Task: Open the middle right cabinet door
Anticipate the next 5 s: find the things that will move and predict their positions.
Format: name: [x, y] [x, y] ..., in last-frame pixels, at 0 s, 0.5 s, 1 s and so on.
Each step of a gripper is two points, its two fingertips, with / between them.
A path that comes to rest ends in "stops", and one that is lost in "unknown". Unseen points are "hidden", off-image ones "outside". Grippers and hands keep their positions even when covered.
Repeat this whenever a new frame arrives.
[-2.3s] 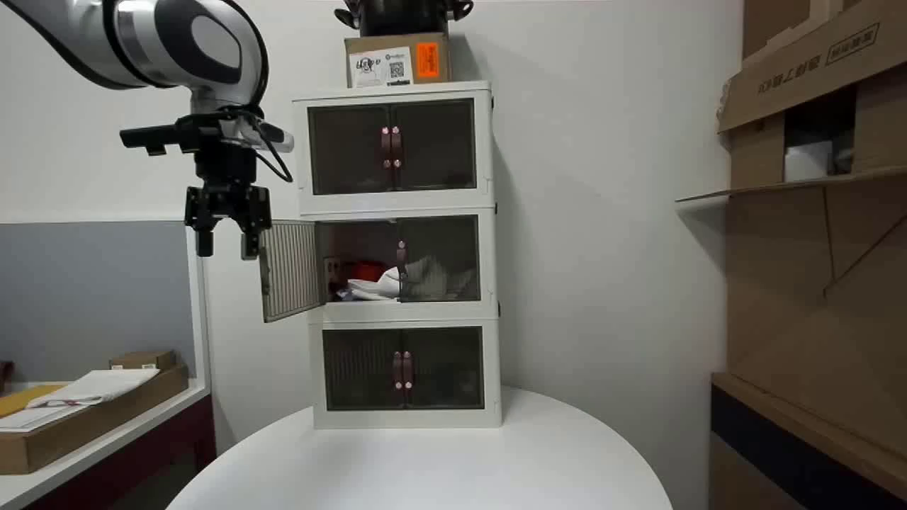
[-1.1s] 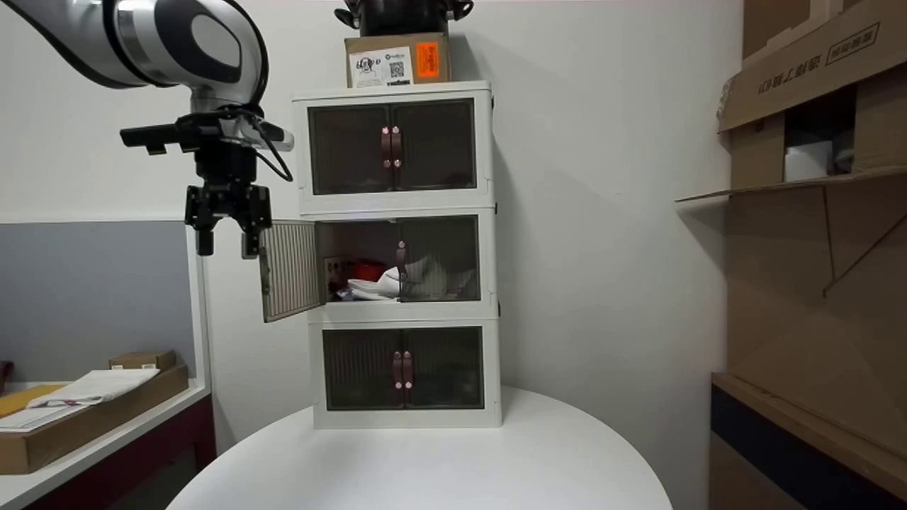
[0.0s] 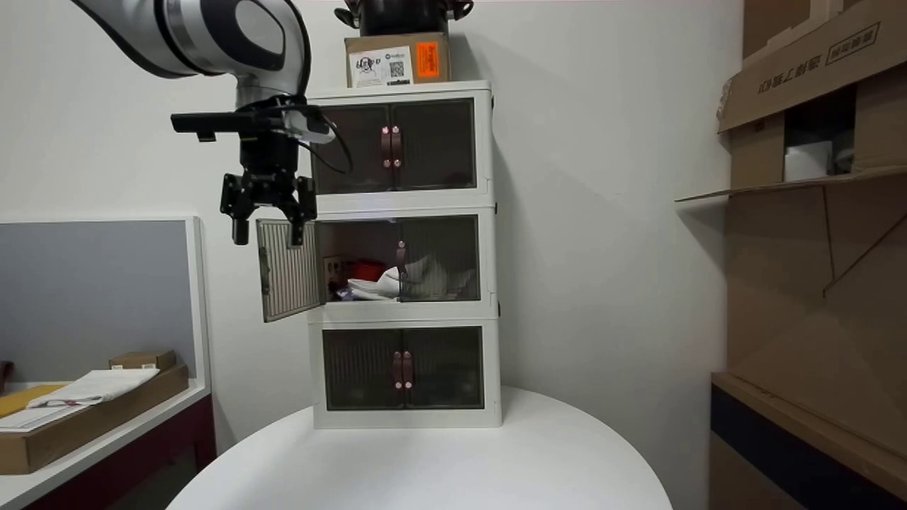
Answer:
gripper: [295, 251]/[246, 247] [303, 258]/[257, 254] [352, 250]/[309, 244] [378, 246]/[334, 239] [377, 246]/[333, 239] [374, 246]/[332, 240] [383, 253]/[343, 242] [399, 259]/[359, 248] [407, 261]/[369, 249] [414, 259]/[378, 249] [413, 259]/[378, 250]

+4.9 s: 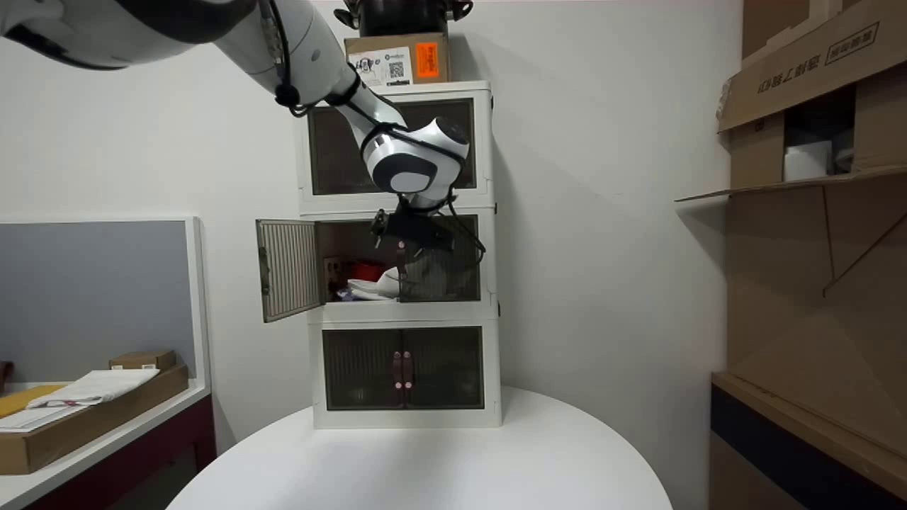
gripper: [413, 258]/[378, 249] [407, 265]/[373, 255] [399, 267]/[369, 257] [395, 268]/[384, 264] [390, 269]/[389, 269] [395, 273]/[388, 270] [403, 273]/[373, 261] [408, 271]/[370, 257] [423, 272]/[385, 256] [436, 273]/[400, 257] [436, 255]/[400, 240]

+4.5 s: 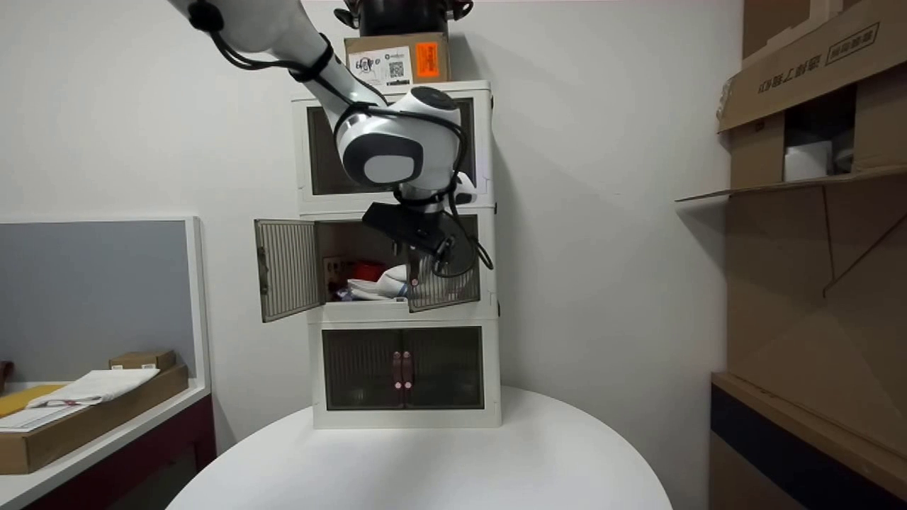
smoky translucent cabinet door: [442, 262] [442, 262] [442, 262] [442, 262] [442, 262] [442, 262] [448, 262] [462, 262] [484, 261] stops
gripper: [435, 273]/[399, 257] [436, 257]/[401, 242] [420, 220]/[383, 210] [423, 202]/[386, 195] [430, 210]/[397, 204] [434, 223]/[405, 220] [450, 231]/[422, 230] [483, 225]/[450, 230] [533, 210]/[492, 223] [560, 207]/[516, 221] [516, 170]/[471, 178]

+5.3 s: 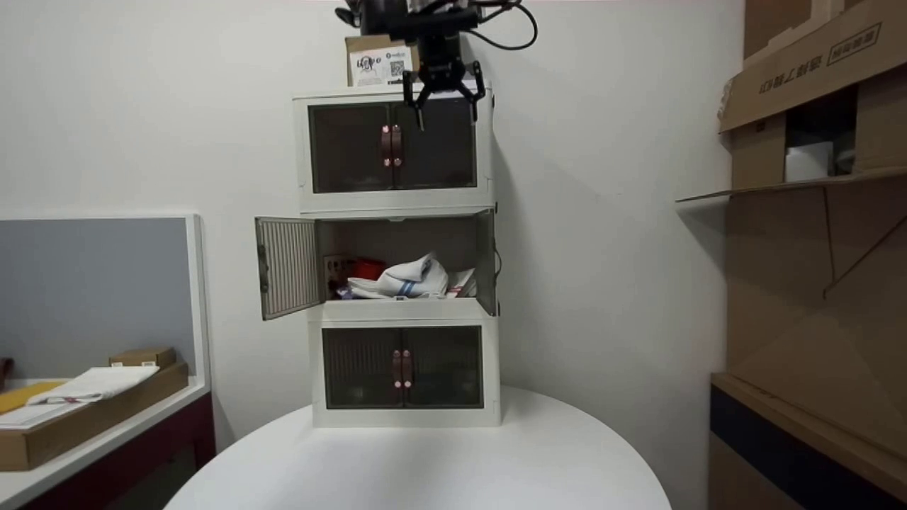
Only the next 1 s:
gripper: [473, 129]/[428, 134] [415, 191]/[374, 191] [393, 245]/[352, 245]

